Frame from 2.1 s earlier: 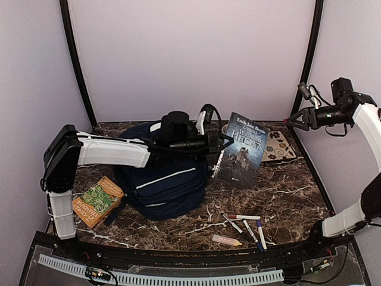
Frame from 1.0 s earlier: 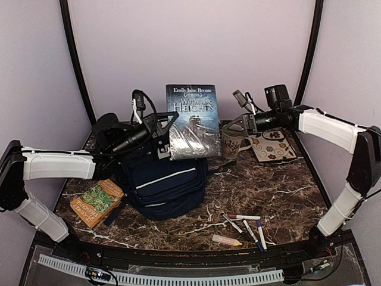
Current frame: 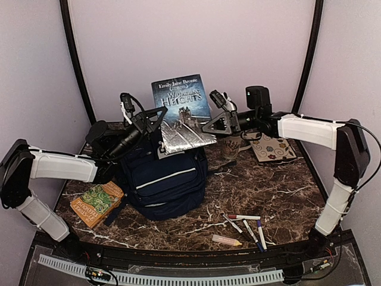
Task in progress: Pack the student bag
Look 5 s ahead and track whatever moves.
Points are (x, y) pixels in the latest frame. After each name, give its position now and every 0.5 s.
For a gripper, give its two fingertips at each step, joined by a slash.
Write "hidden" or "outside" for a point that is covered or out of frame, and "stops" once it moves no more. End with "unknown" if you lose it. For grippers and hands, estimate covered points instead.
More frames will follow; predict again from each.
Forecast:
blue Wuthering Heights book: (183, 114) (198, 120) (213, 126) (227, 134) (242, 142) (244, 147) (245, 147) (245, 147) (245, 147) (243, 140) (238, 127)
left gripper: (167, 108)/(167, 111) (162, 121)/(161, 121) (157, 134)/(156, 131) (165, 149)/(162, 146) (178, 184)/(182, 179) (179, 191)/(186, 187) (182, 194)/(189, 190) (183, 194)/(188, 191) (183, 194)/(186, 192) (179, 183)/(181, 182) (169, 159)/(172, 157)
right gripper: (202, 129)/(204, 127) (214, 134)/(216, 132) (226, 139)/(228, 137) (239, 147)/(241, 146) (253, 154)/(255, 153) (254, 159)/(256, 158) (255, 160)/(257, 159) (255, 160)/(257, 159) (255, 160)/(257, 159) (254, 153)/(255, 151) (250, 139)/(252, 138)

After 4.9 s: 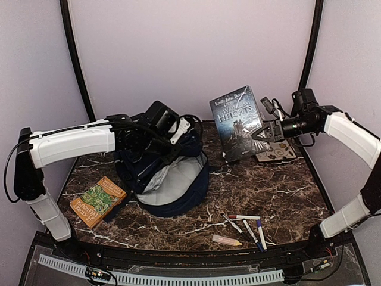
blue Wuthering Heights book: (240, 124) (224, 152) (209, 173) (184, 173) (166, 172) (164, 169) (165, 170) (162, 174) (161, 178) (160, 178) (159, 169)
left gripper: (170, 161)/(173, 159) (163, 142)/(166, 140) (165, 139)/(167, 138) (165, 133)/(167, 131) (164, 128)/(166, 126) (163, 129)/(165, 127) (158, 133)/(160, 131) (155, 135)/(156, 133) (154, 137)/(155, 135) stops
right gripper: (251, 136)/(253, 135) (239, 162)/(240, 160) (225, 179)/(227, 177) (199, 177)/(200, 175) (179, 173)/(180, 172) (175, 171)/(176, 169) (176, 174)/(178, 173) (182, 191)/(186, 191) (178, 198)/(183, 198) (170, 212)/(175, 211) (164, 200)/(168, 199)

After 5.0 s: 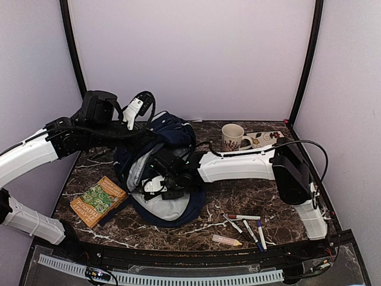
navy backpack: (160, 169) (160, 169) (160, 170) (160, 172) (162, 173) (164, 174) (166, 174) (169, 173) (171, 173) (166, 162) (165, 156)
left gripper: (153, 139)/(155, 138) (152, 139)/(154, 138) (153, 140)/(155, 138) (158, 143)/(160, 138) (145, 155)/(147, 149) (119, 171)/(120, 165) (121, 165)/(124, 161) (113, 158)/(118, 156) (96, 166)/(103, 162) (88, 183)/(96, 178) (96, 188)/(105, 183)
right gripper: (163, 198)/(168, 197) (160, 190)/(165, 188) (165, 188)/(170, 187) (183, 198)/(188, 198) (199, 210)/(205, 209) (210, 218)/(215, 216) (211, 211)/(217, 209) (206, 215)/(211, 213) (195, 222)/(201, 221) (184, 205)/(190, 205) (190, 194)/(196, 194)

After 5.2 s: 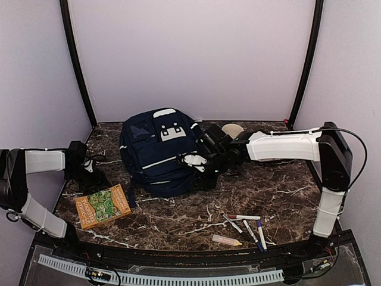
navy backpack: (164, 153) (164, 153) (164, 153) (167, 150) (171, 148) stops
orange Treehouse book: (103, 206) (103, 206) (103, 206) (124, 198) (138, 192) (139, 192) (138, 192) (139, 191) (141, 189) (143, 189) (143, 194)
left gripper: (100, 191)/(109, 185) (85, 175)/(91, 170) (82, 202)/(91, 194) (105, 195)/(115, 188) (115, 185)/(125, 180) (112, 195)/(119, 189) (115, 192)/(122, 186) (121, 183)/(129, 178) (121, 169)/(126, 164) (115, 173)/(120, 168) (110, 187)/(117, 181)
right gripper: (194, 189)/(200, 189) (192, 192)/(198, 192) (192, 193)/(198, 192) (192, 192)/(198, 192) (174, 184)/(179, 183) (152, 187)/(158, 186) (145, 191)/(152, 191) (141, 210)/(148, 209) (148, 202)/(154, 201) (151, 191)/(157, 190) (152, 197)/(157, 196)

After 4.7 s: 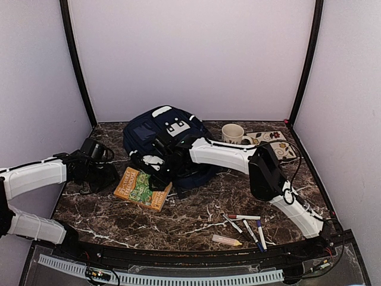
orange Treehouse book: (143, 189) (142, 199) (138, 214) (140, 213) (149, 209) (151, 209) (151, 209) (152, 193) (153, 177) (166, 168) (170, 166)
left gripper: (112, 184)/(118, 178) (109, 191)/(115, 185) (113, 198)/(117, 194) (126, 201)/(117, 209) (136, 196)/(125, 206) (136, 200)/(127, 210) (141, 199)/(133, 207) (142, 182)/(136, 187) (142, 164)/(140, 166) (155, 154)/(153, 155) (158, 152)/(156, 153)
right gripper: (150, 190)/(156, 189) (154, 204)/(159, 203) (155, 220)/(160, 218) (151, 209)/(156, 207) (159, 199)/(163, 198) (160, 199)/(164, 197) (160, 199)/(164, 197) (168, 180)/(173, 180) (177, 159)/(182, 161) (180, 148)/(184, 147) (177, 150)/(180, 148)

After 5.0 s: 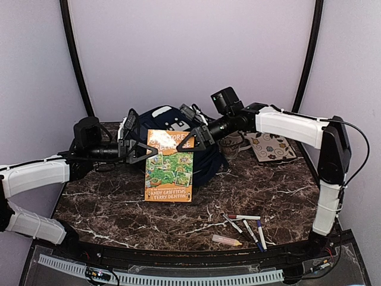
orange Treehouse book: (170, 166) (172, 169) (176, 171) (179, 165) (180, 156) (190, 146) (217, 135) (241, 130) (248, 136) (252, 140) (252, 140)
left gripper: (158, 152)/(156, 153) (161, 154)/(159, 155) (166, 154)/(164, 155) (174, 157)/(172, 158) (177, 153)/(174, 154) (177, 146)/(175, 146) (180, 143)/(177, 140) (185, 143)/(184, 138) (192, 153)/(195, 148) (197, 162)/(205, 156) (187, 158)/(192, 154)
right gripper: (177, 150)/(180, 148) (178, 149)/(182, 147) (181, 151)/(185, 149) (184, 147)/(188, 145) (187, 147)/(190, 146) (198, 147)/(200, 145) (224, 137)/(226, 136) (246, 133)/(248, 132) (253, 139)/(255, 138) (257, 143)/(259, 142) (257, 143)/(259, 142)

